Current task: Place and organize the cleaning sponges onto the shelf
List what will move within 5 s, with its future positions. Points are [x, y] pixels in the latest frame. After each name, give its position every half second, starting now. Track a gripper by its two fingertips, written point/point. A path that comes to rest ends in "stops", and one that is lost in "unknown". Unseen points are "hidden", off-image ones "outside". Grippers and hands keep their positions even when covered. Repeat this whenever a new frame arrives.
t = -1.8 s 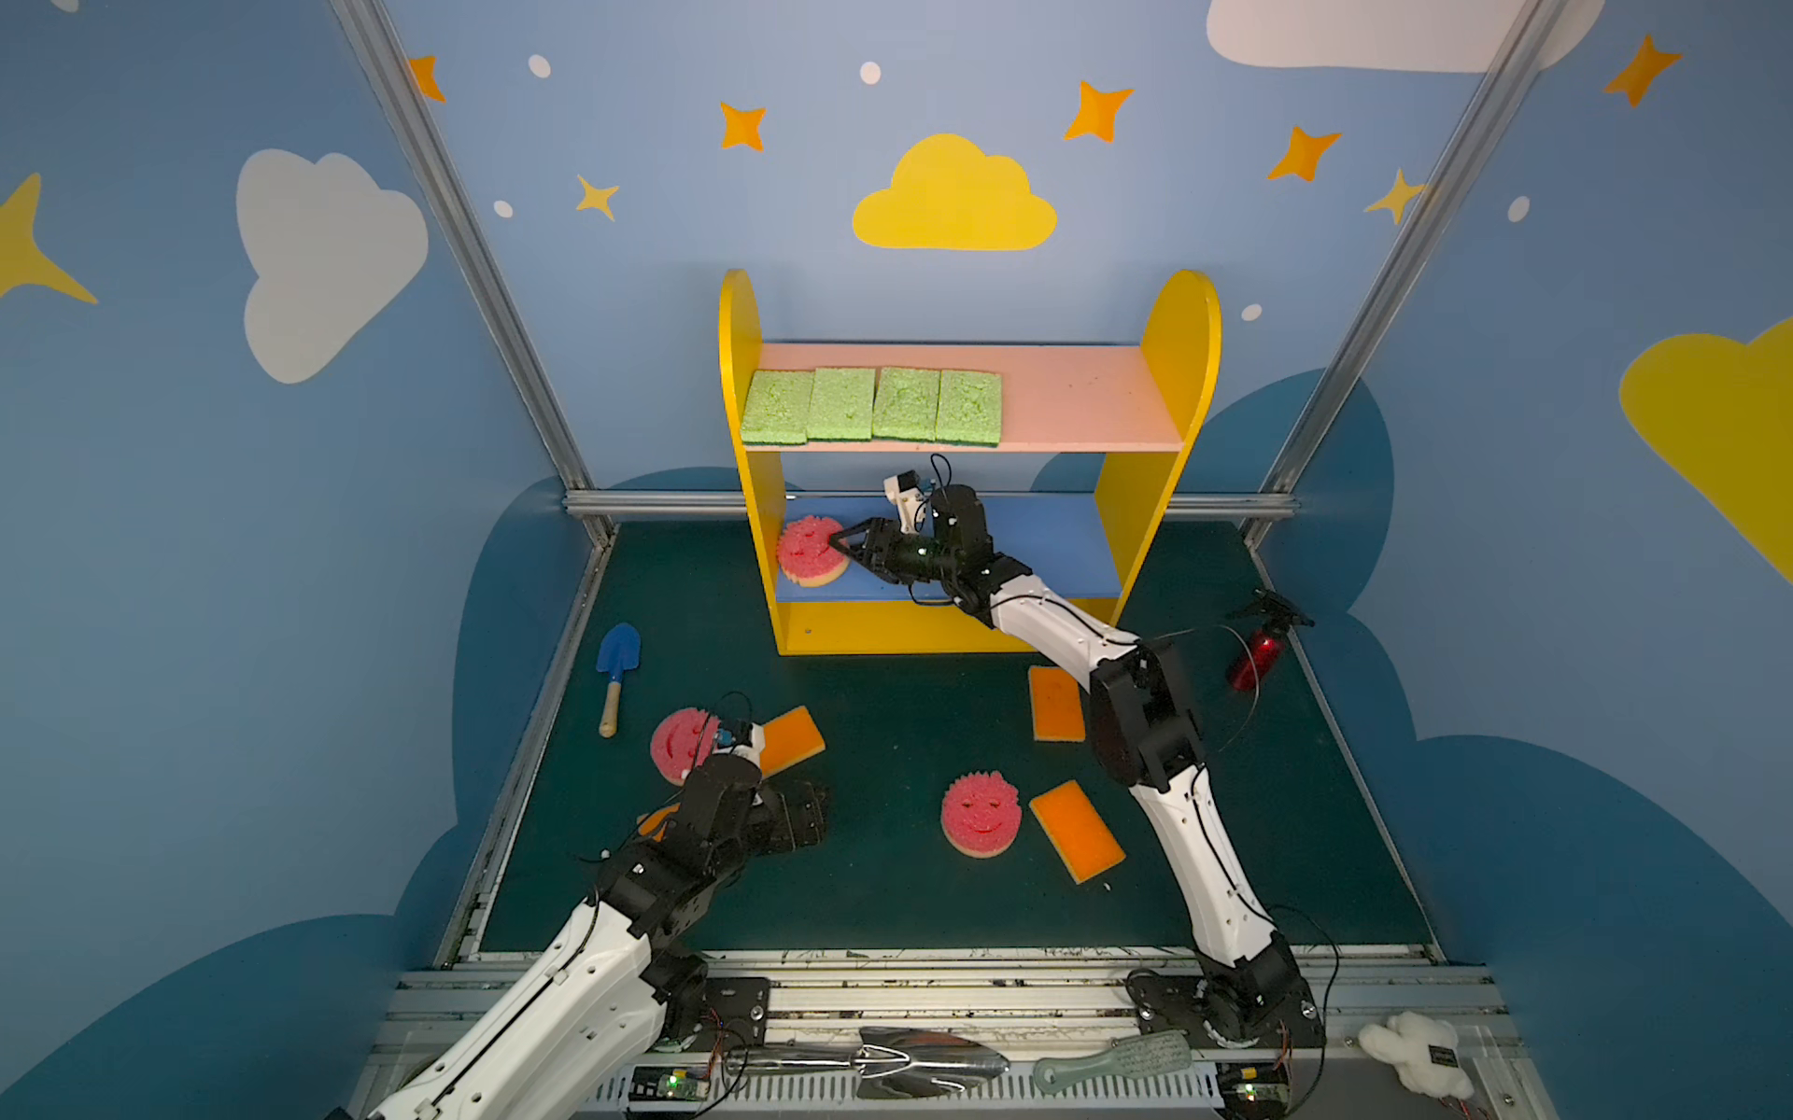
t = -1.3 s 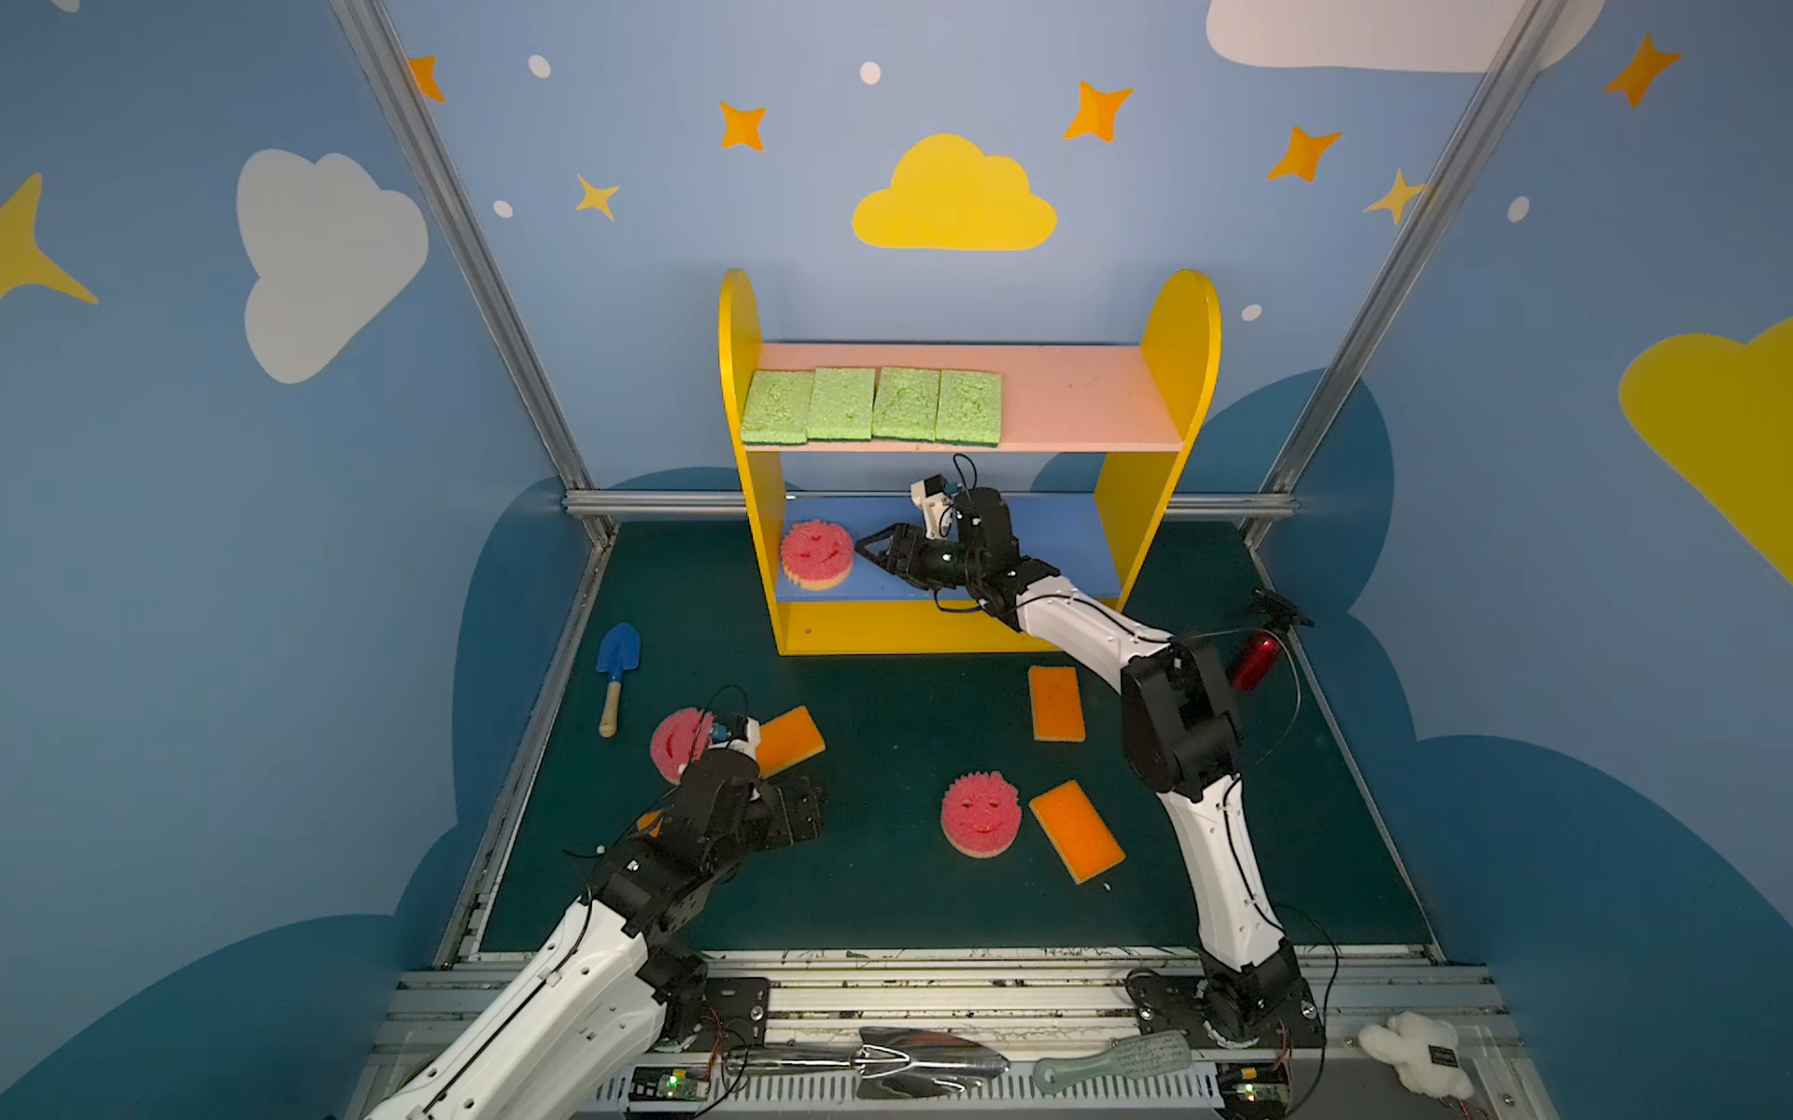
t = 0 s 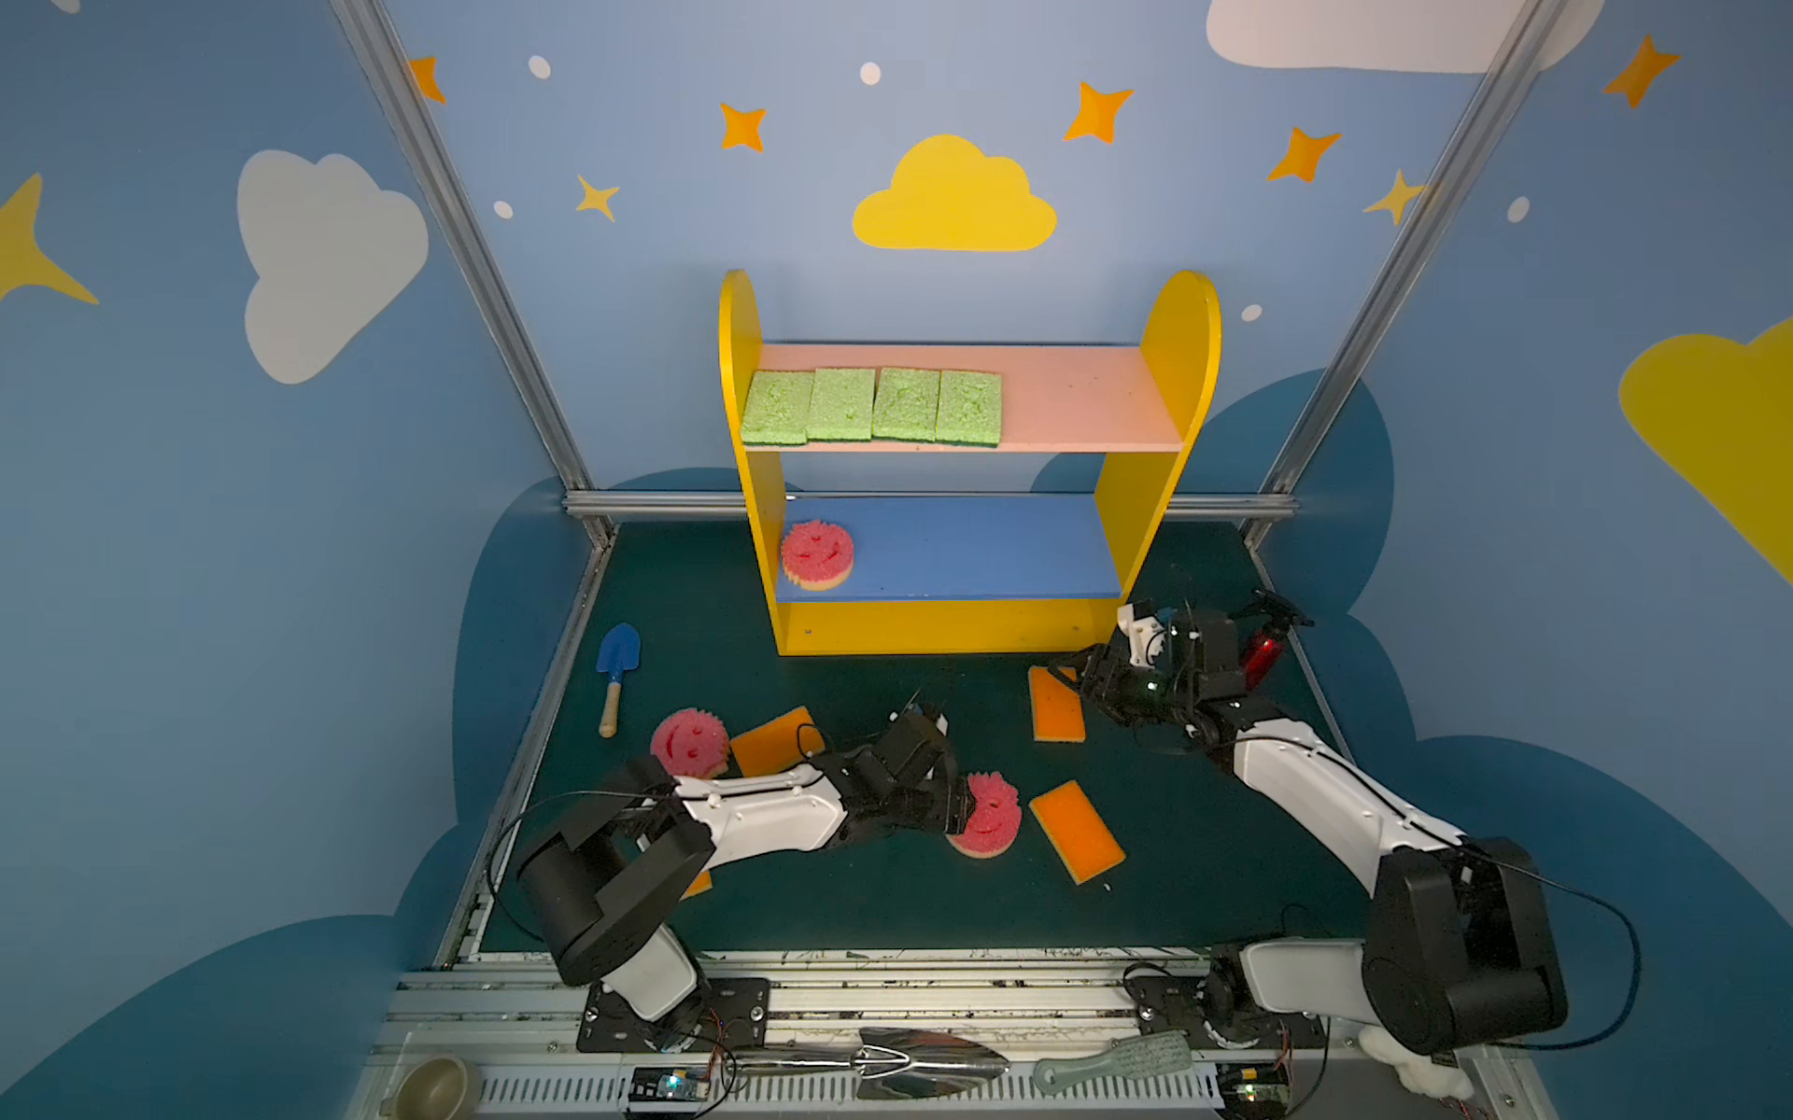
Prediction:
pink smiley sponge: [983, 815] [983, 810] [974, 791] [947, 746] [933, 724] [919, 702] [907, 650] [905, 576] [894, 545] stops
robot's left gripper: [930, 799]/[973, 804] [949, 792]/[965, 794] [949, 788]/[949, 788] [909, 737]/[910, 737] [881, 717]/[882, 717] [844, 733]/[901, 723] [792, 770]/[852, 756] stops
robot's right gripper: [1052, 667]/[1074, 684] [1049, 670]/[1070, 687] [1048, 671]/[1068, 688] [989, 700]/[1011, 716] [927, 702]/[942, 713] [930, 706]/[938, 713] [927, 629]/[934, 637] [926, 559]/[932, 567] [914, 528]/[919, 537] [910, 532]/[916, 542] [905, 538]/[914, 551]

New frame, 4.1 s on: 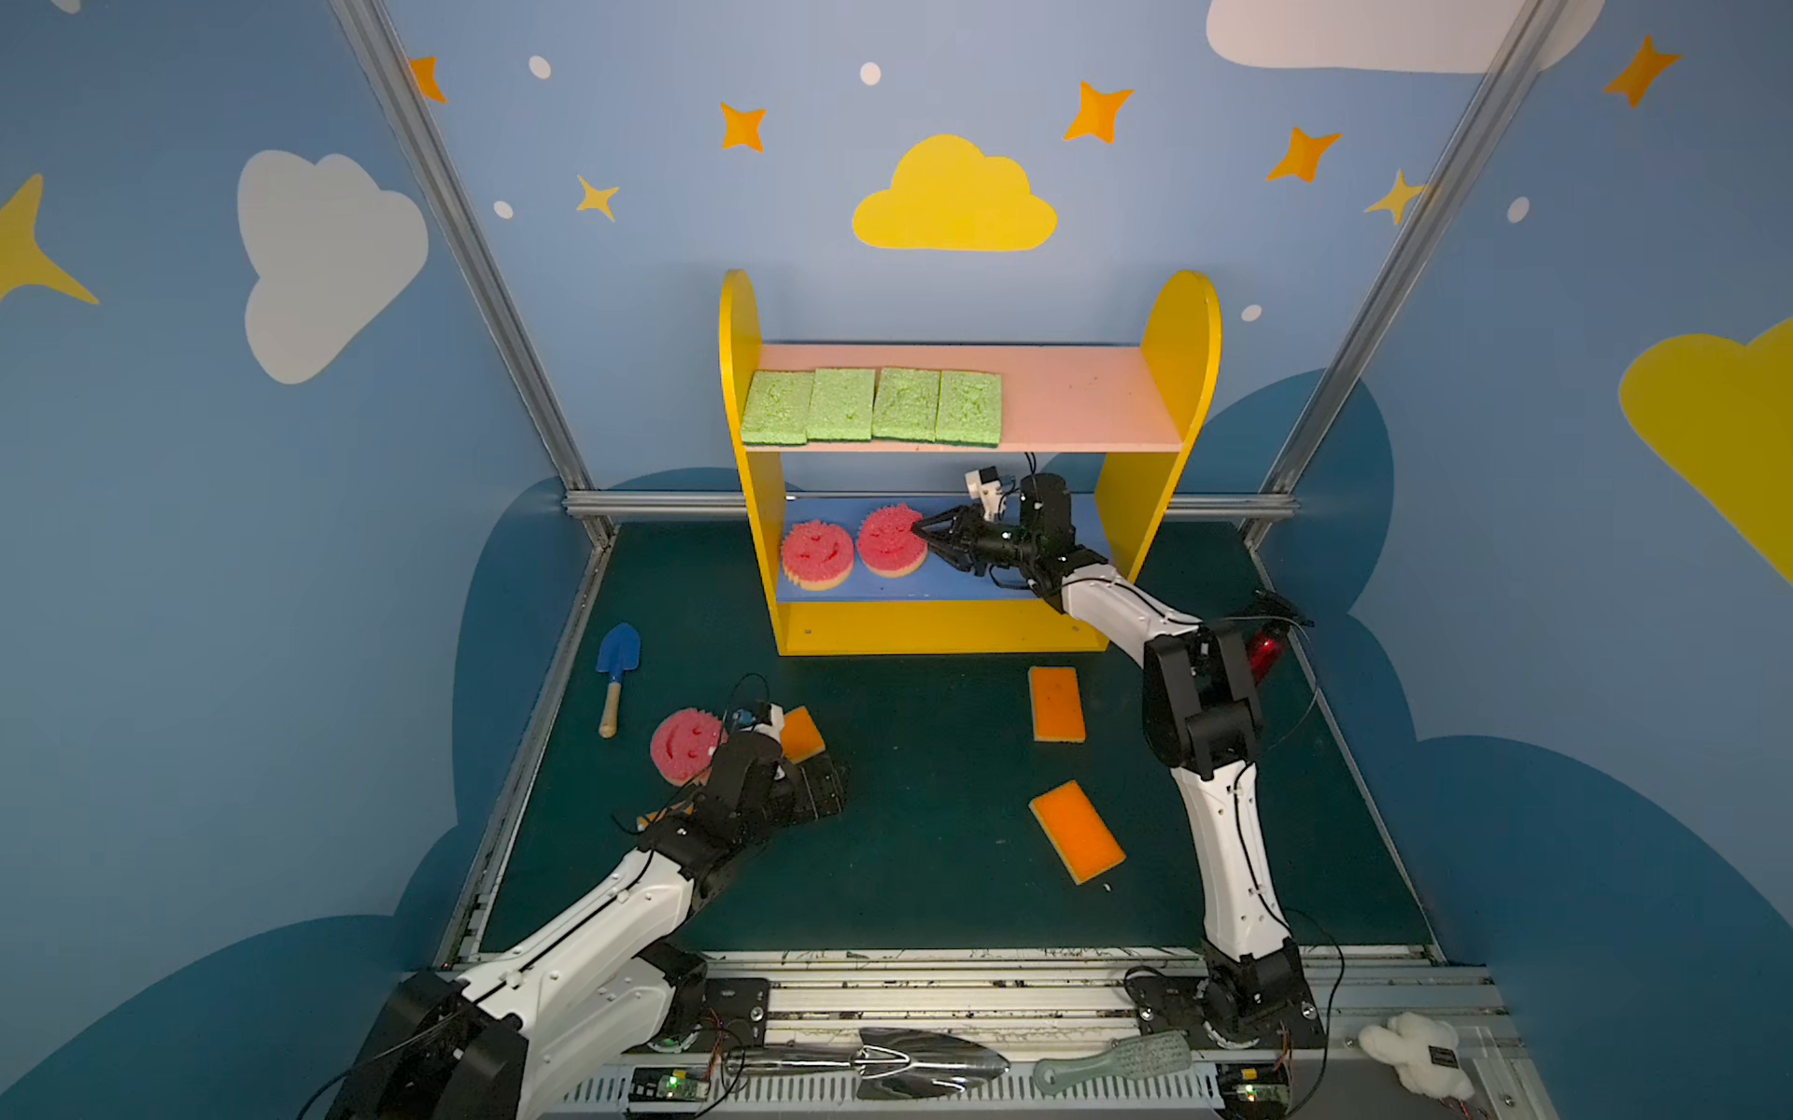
pink smiley sponge: [686, 745] [686, 745] [686, 745] [686, 745] [686, 745] hidden hidden hidden hidden [894, 725] [895, 724]
orange rectangular sponge: [779, 745] [779, 745] [779, 745] [779, 745] [779, 745] [779, 745] [818, 745] [861, 760] [904, 780] [938, 795] [938, 795]
robot's left gripper: [787, 779]/[847, 766] [787, 778]/[847, 765] [786, 776]/[845, 763] [782, 779]/[842, 765] [746, 757]/[811, 738] [681, 750]/[745, 717] [740, 726]/[799, 702] [877, 711]/[932, 704] [882, 707]/[929, 706] [836, 717]/[866, 713] [847, 720]/[874, 716]
robot's right gripper: [912, 527]/[917, 537] [909, 535]/[915, 545] [904, 537]/[914, 552] [916, 539]/[935, 555] [937, 560]/[962, 572] [960, 603]/[986, 613] [971, 623]/[997, 633] [1007, 645]/[1033, 658] [1023, 650]/[1048, 665] stops

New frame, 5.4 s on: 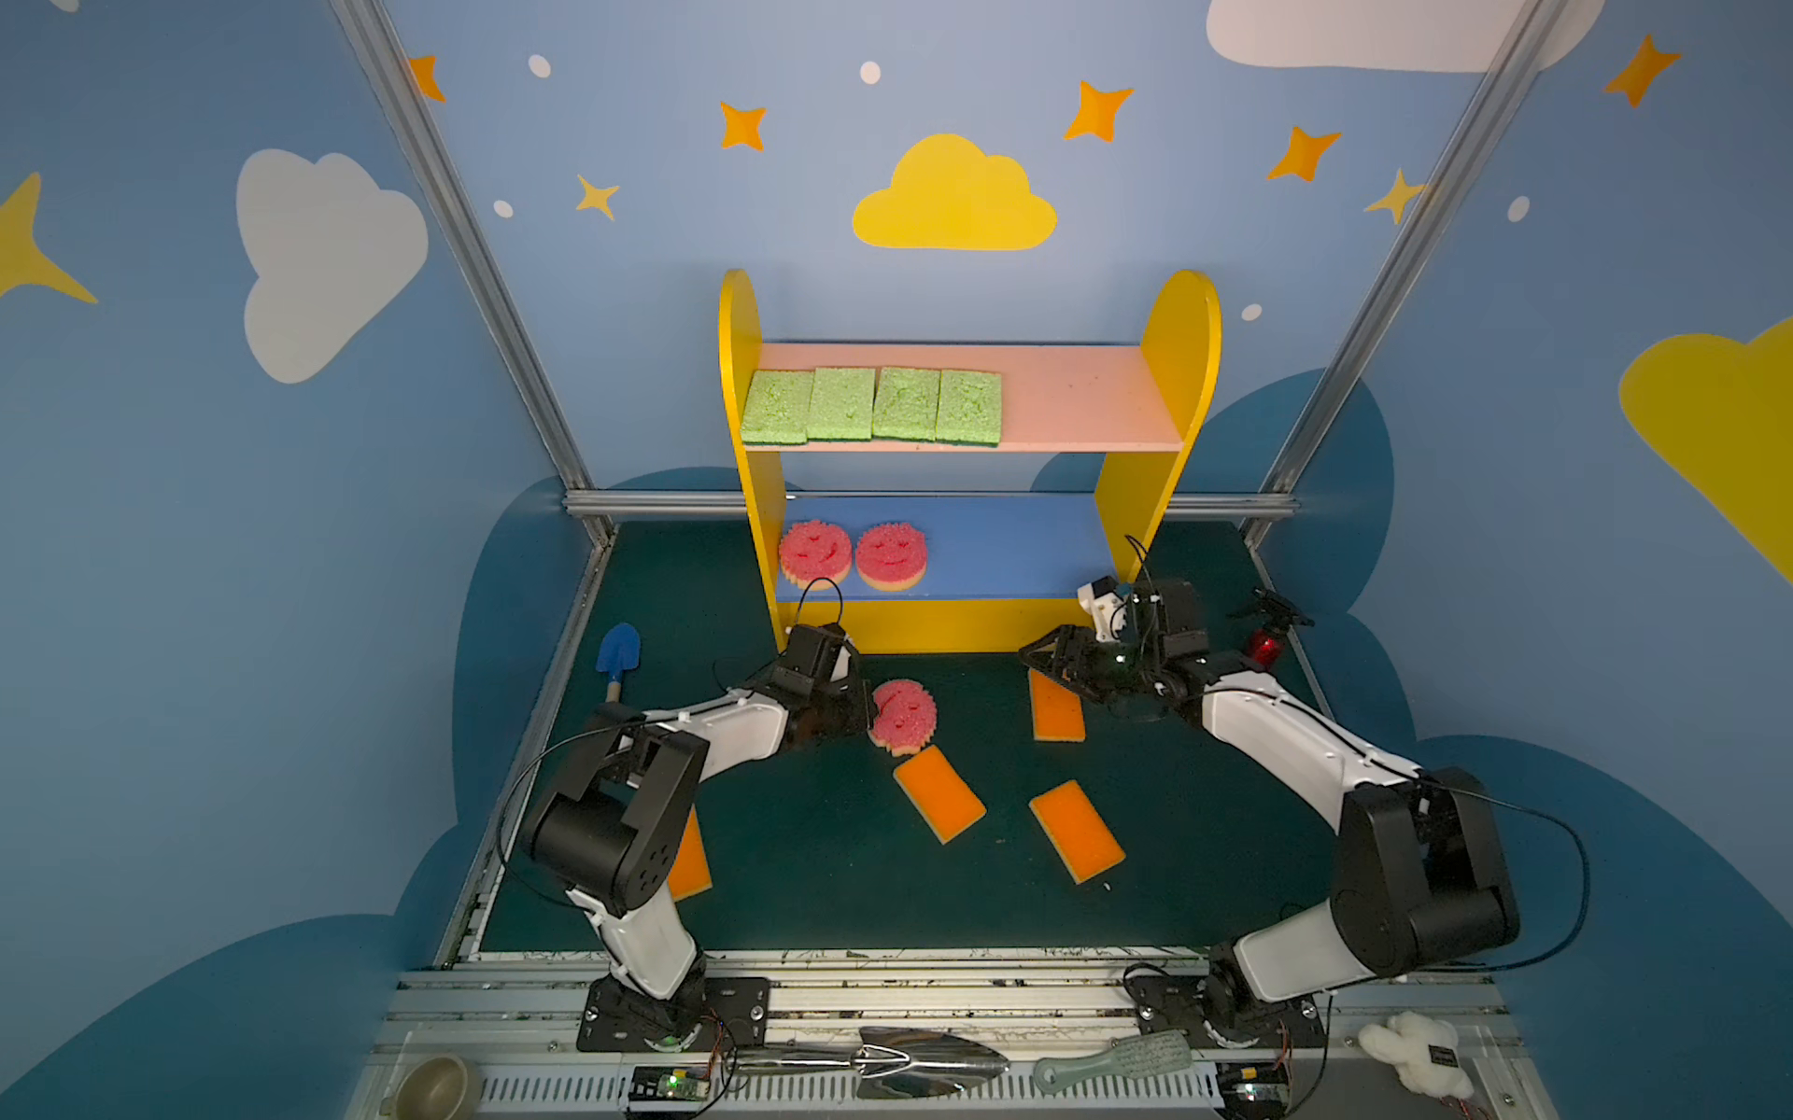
pink smiley sponge: [902, 717] [902, 714] [902, 702] [902, 702] [918, 678] [955, 600] [969, 560] stops
robot's left gripper: [871, 710]/[874, 710] [872, 704]/[874, 703] [872, 696]/[874, 696] [872, 700]/[874, 700] [838, 715]/[888, 701] [840, 748]/[893, 740] [849, 762]/[903, 759] [852, 764]/[906, 762] [855, 766]/[909, 764] [871, 776]/[918, 778] [900, 789]/[925, 790]
robot's right gripper: [1022, 655]/[1046, 670] [1006, 661]/[1032, 677] [934, 698]/[954, 714] [923, 698]/[931, 707] [935, 683]/[940, 688] [984, 604]/[989, 610] [992, 553]/[998, 560] [984, 544]/[992, 555] [985, 549]/[1000, 565] [1002, 544]/[1023, 559] [1034, 624]/[1058, 637]

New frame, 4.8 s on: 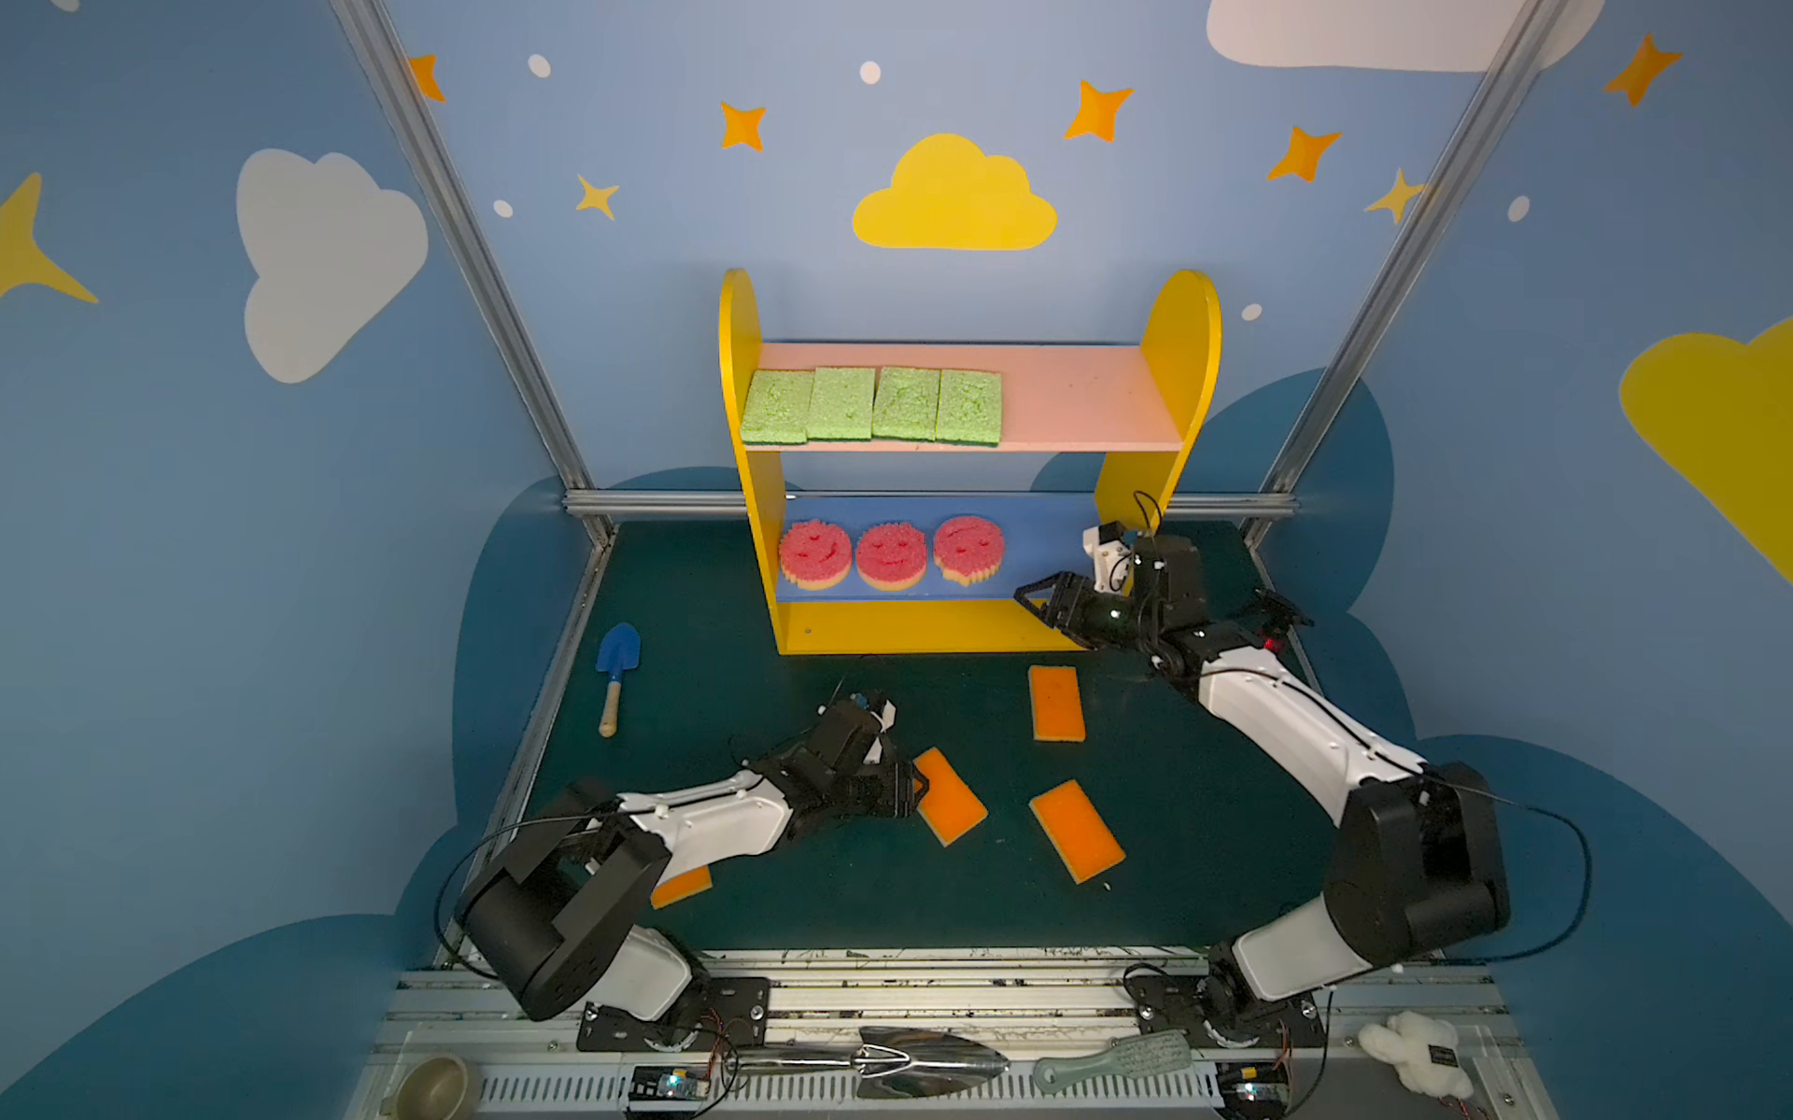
orange rectangular sponge: [944, 795] [946, 793] [934, 765] [913, 715] [910, 702] [906, 698] [881, 673] [852, 642] [829, 625] [817, 615] [808, 616]
robot's left gripper: [891, 784]/[926, 786] [921, 785]/[921, 785] [916, 741]/[916, 741] [883, 706]/[883, 706] [885, 692]/[885, 692] [847, 714]/[892, 696] [791, 745]/[842, 725] [768, 760]/[821, 739] [762, 769]/[815, 749] [754, 777]/[807, 757] [751, 784]/[805, 763]
robot's right gripper: [1019, 594]/[1042, 607] [1048, 653]/[1071, 667] [1018, 701]/[1039, 712] [958, 723]/[972, 731] [941, 721]/[946, 724] [934, 715]/[934, 716] [905, 698]/[905, 699] [871, 668]/[871, 668] [843, 652]/[843, 652] [825, 633]/[825, 633] [817, 637]/[818, 639]

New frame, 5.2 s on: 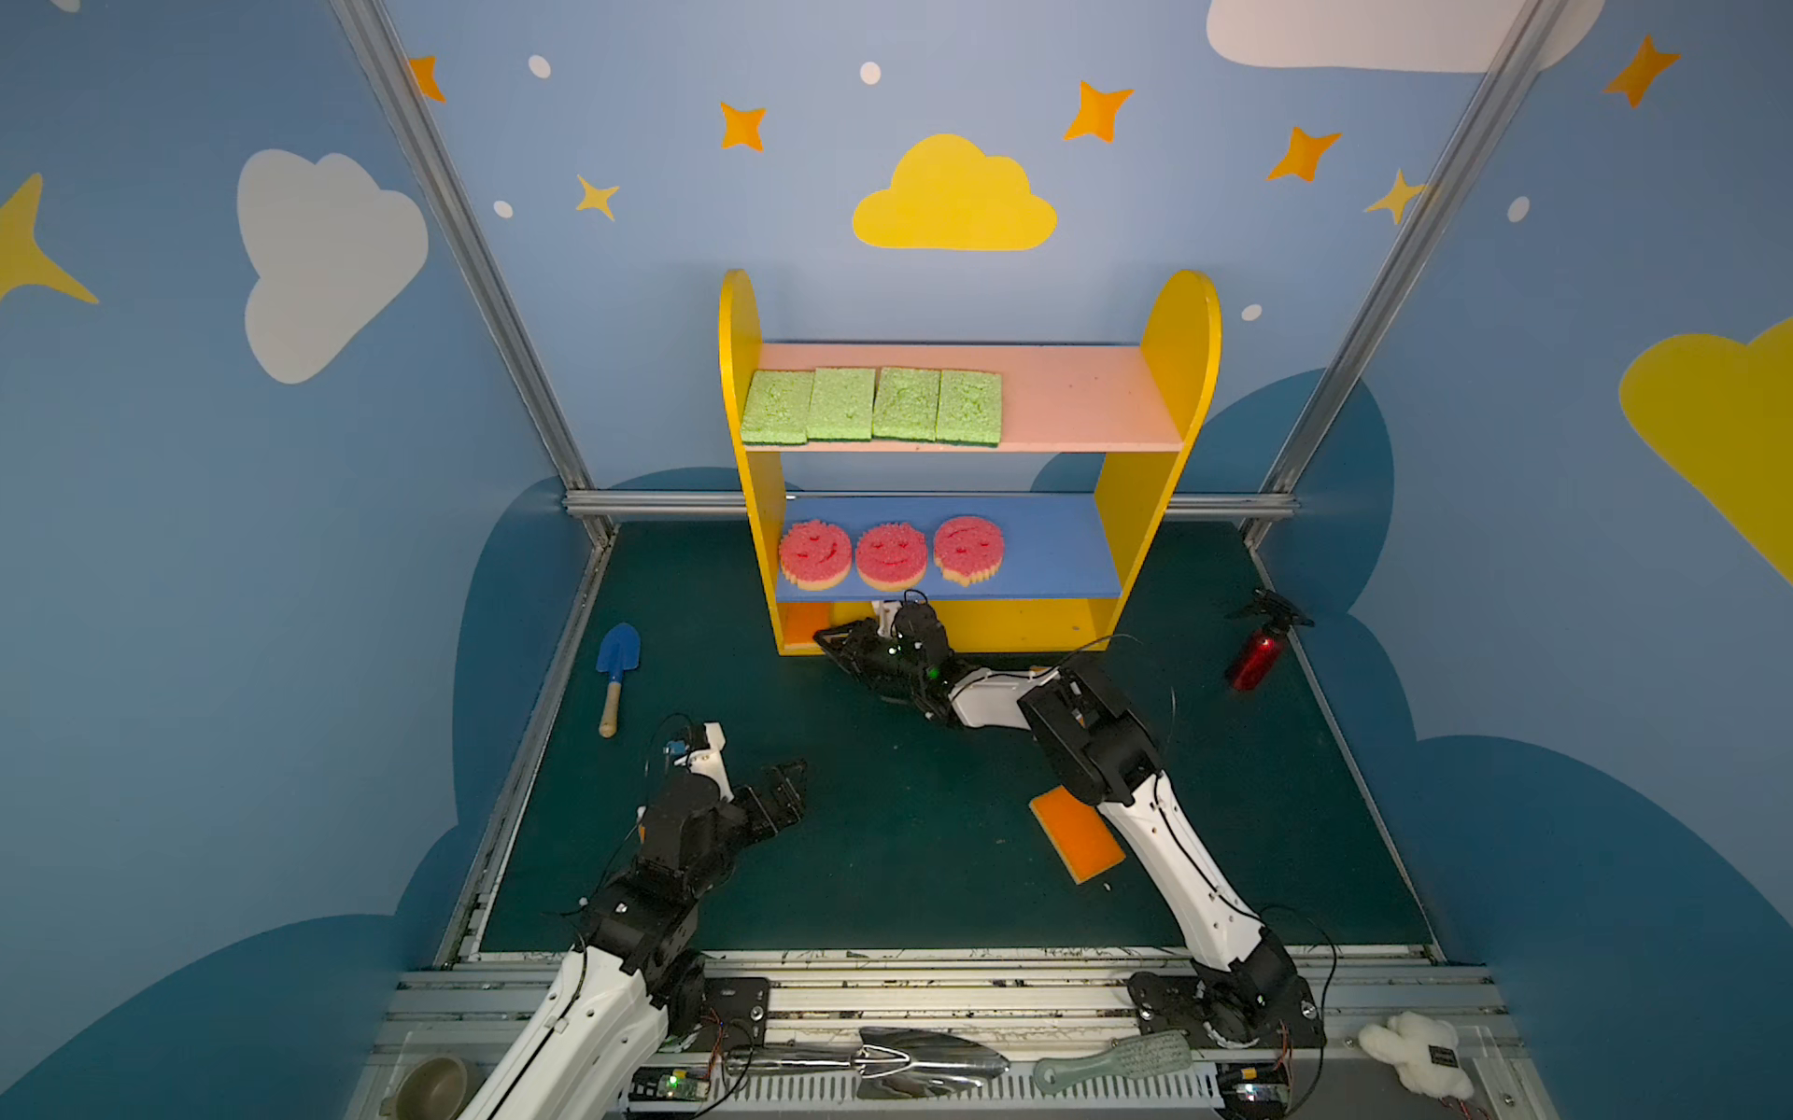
orange rectangular sponge: [675, 854] [675, 854] [675, 854] [675, 854] [675, 854] [675, 854] [675, 854] hidden hidden [813, 775] [906, 752]
robot's left gripper: [751, 784]/[805, 763] [750, 790]/[805, 768] [750, 795]/[804, 770] [745, 798]/[800, 772] [744, 800]/[798, 773] [742, 798]/[796, 771] [706, 806]/[765, 771] [667, 844]/[729, 795] [685, 841]/[745, 796] [818, 764]/[874, 742] [909, 724]/[963, 713]
robot's right gripper: [813, 637]/[818, 645] [803, 635]/[818, 653] [806, 651]/[827, 669] [817, 665]/[821, 668] [815, 656]/[818, 658] [811, 643]/[814, 646] [815, 658]/[826, 670] [825, 664]/[837, 676] [853, 668]/[864, 680] [940, 657]/[949, 670] [1023, 656]/[1033, 671]

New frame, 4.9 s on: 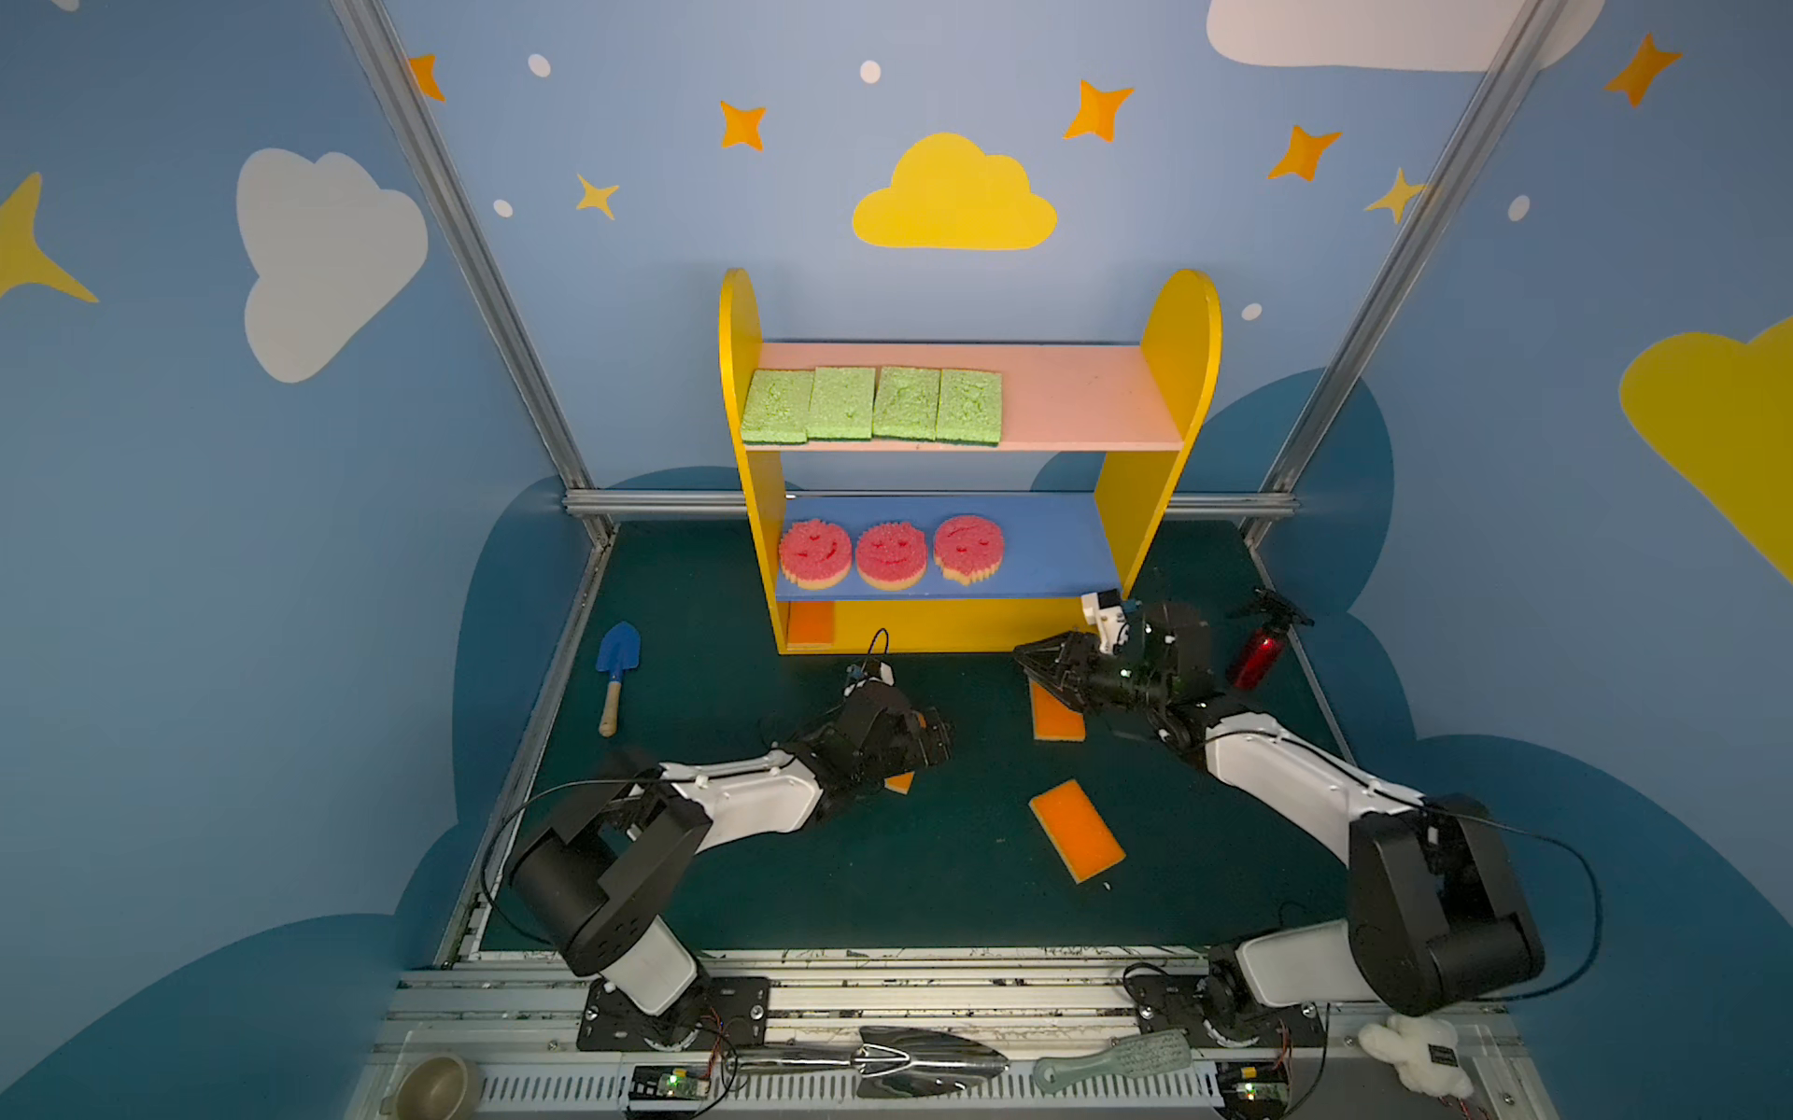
orange rectangular sponge: [908, 753] [902, 750] [896, 748] [897, 744] [899, 717] [902, 701] [897, 692] [896, 692] [895, 691] [880, 671] [861, 641]
robot's left gripper: [896, 741]/[952, 725] [890, 728]/[919, 724] [863, 758]/[890, 754] [884, 766]/[884, 766] [886, 735]/[886, 735] [889, 721]/[890, 721] [888, 714]/[888, 714] [888, 715]/[888, 714] [865, 723]/[905, 700] [802, 757]/[851, 734] [770, 773]/[821, 750]
robot's right gripper: [1015, 654]/[1025, 669] [1025, 684]/[1036, 700] [1024, 692]/[1036, 708] [1022, 692]/[1034, 708] [967, 725]/[982, 739] [924, 737]/[934, 745] [918, 725]/[930, 735] [920, 722]/[928, 729] [919, 725]/[919, 725] [902, 715]/[903, 715] [880, 672]/[880, 672]

